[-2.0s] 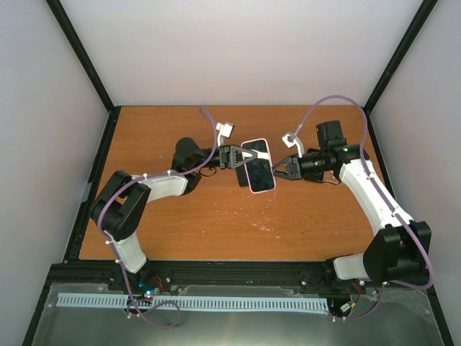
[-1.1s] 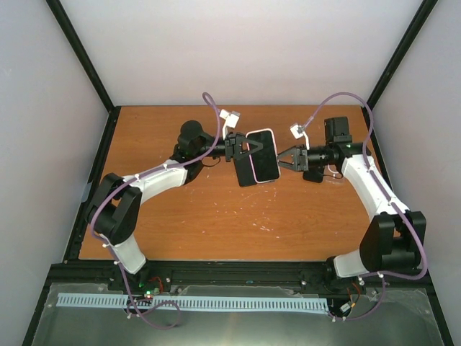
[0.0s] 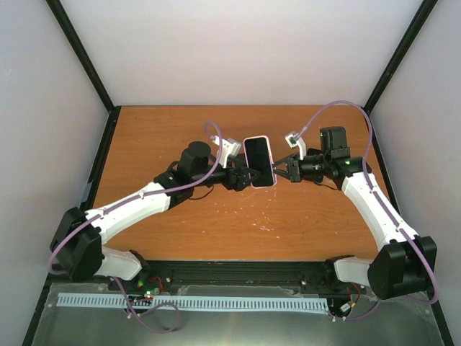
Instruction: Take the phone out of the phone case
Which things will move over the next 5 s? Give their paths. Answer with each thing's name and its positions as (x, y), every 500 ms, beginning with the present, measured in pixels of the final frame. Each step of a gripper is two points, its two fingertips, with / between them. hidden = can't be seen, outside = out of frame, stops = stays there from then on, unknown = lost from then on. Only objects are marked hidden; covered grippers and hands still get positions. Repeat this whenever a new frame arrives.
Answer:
black-screen phone: (259, 161) (272, 159) (273, 159) (275, 158) (276, 157) (275, 159) (277, 160) (283, 161) (267, 148) (248, 141) (223, 166)
pink phone case: (260, 161) (273, 159) (275, 159) (276, 158) (277, 157) (276, 159) (279, 161) (286, 163) (285, 167) (289, 164) (295, 161)
robot's left gripper: (247, 166)/(260, 175) (249, 171)/(264, 182) (270, 171)/(284, 185) (271, 167)/(284, 180) (271, 164)/(281, 175) (274, 167)/(277, 170) (275, 168)/(277, 170) (272, 166)/(273, 168) (262, 159)/(263, 160) (241, 149)/(242, 150) (223, 172)/(225, 173)
robot's right gripper: (269, 168)/(269, 168) (280, 166)/(281, 166) (284, 169)/(284, 169) (284, 168)/(284, 168) (282, 167)/(282, 167) (280, 166)/(281, 166) (282, 168)/(283, 168) (285, 169)/(285, 169) (293, 170)/(294, 170) (300, 171)/(300, 171) (304, 169)/(304, 169)

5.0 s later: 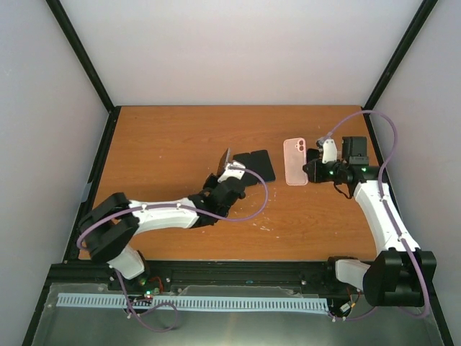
black-screen phone: (223, 165) (220, 172) (221, 174) (222, 175) (223, 175) (223, 175) (223, 173) (223, 170) stops
pink phone case: (295, 161) (295, 161) (299, 160) (302, 160) (305, 159) (304, 159) (303, 156) (303, 152) (300, 155) (297, 161) (294, 161)
robot's left gripper: (223, 170)/(225, 171) (224, 178)/(226, 179) (227, 185)/(232, 189) (227, 177)/(244, 189) (216, 192)/(231, 198) (220, 202)/(227, 204) (225, 190)/(231, 192) (228, 178)/(239, 182) (218, 152)/(241, 164) (195, 146)/(220, 155) (189, 144)/(215, 152)

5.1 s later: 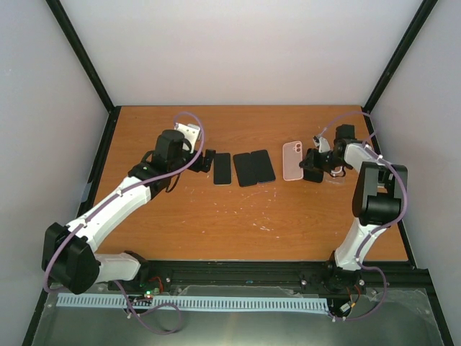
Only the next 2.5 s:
robot's left gripper: (189, 143)/(214, 152) (188, 143)/(213, 151) (188, 143)/(213, 151) (187, 143)/(213, 151) (166, 137)/(193, 140) (144, 129)/(175, 128)
robot's right gripper: (300, 166)/(300, 166) (300, 166)/(302, 167) (297, 167)/(299, 168) (301, 159)/(308, 160) (315, 137)/(343, 132) (326, 130)/(356, 130)

